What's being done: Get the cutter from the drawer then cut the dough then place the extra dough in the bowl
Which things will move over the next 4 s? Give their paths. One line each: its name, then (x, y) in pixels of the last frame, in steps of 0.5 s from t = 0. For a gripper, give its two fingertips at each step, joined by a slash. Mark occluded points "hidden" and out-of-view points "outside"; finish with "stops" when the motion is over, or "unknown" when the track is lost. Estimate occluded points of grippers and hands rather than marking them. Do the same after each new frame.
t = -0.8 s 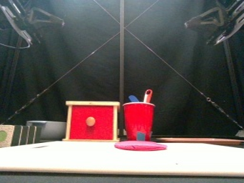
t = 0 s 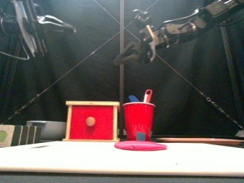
robot's left gripper: (68, 29)/(67, 29) (67, 79)/(67, 79) (70, 92)/(71, 92) (77, 105)/(88, 92) (72, 119)/(90, 105) (76, 123)/(93, 109) (81, 121)/(93, 111) (78, 121)/(91, 110) (72, 122)/(86, 109)
robot's right gripper: (116, 62)/(116, 62) (93, 90)/(94, 90) (98, 101)/(98, 101) (99, 102)/(99, 102) (97, 101)/(98, 101) stops

